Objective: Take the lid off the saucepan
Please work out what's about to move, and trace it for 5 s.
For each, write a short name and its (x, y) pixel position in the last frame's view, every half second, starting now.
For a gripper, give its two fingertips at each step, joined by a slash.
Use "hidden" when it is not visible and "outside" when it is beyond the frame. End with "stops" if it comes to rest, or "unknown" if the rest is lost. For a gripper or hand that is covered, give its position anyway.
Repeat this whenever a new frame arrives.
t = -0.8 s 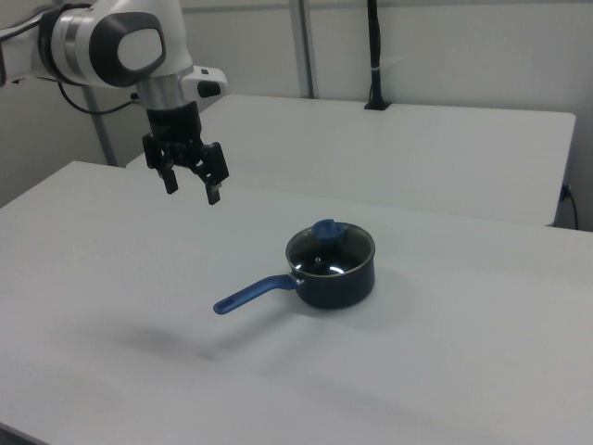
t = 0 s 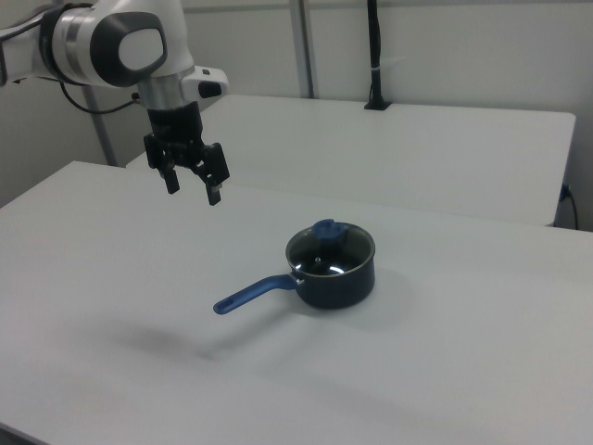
glass lid with blue knob: (330, 248) (330, 248) (330, 248) (330, 248) (330, 248) (330, 248) (330, 248) (330, 247) (330, 242) (329, 231) (317, 225)
gripper: (215, 203)/(178, 193) (226, 198)/(188, 188) (269, 208)/(234, 197) (321, 222)/(288, 208) (356, 235)/(323, 221) (353, 237)/(322, 222) (345, 236)/(314, 221) (342, 242)/(318, 230) (343, 235)/(321, 224) (343, 228)/(321, 218) (330, 200)/(307, 190)

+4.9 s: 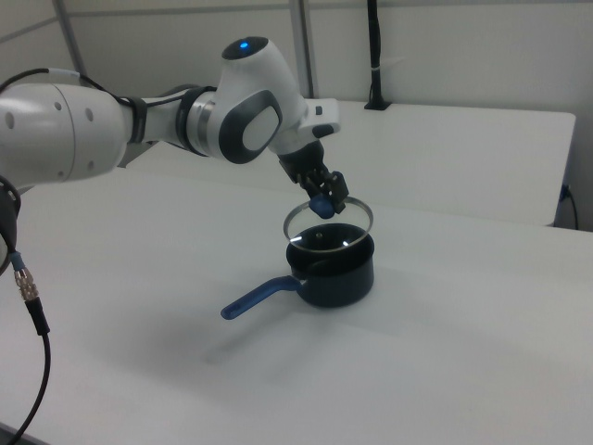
glass lid with blue knob: (328, 222) (287, 231) (246, 240) (206, 249) (196, 268) (186, 287) (179, 300) (175, 306) stops
gripper: (341, 210)/(318, 200) (289, 188)/(267, 180) (238, 201)/(215, 193) (220, 234)/(197, 228) (207, 261)/(184, 257) (191, 279)/(168, 276) (188, 283)/(165, 280) (185, 289)/(161, 287) (190, 290)/(156, 287) (197, 259)/(163, 254) (209, 226)/(173, 220)

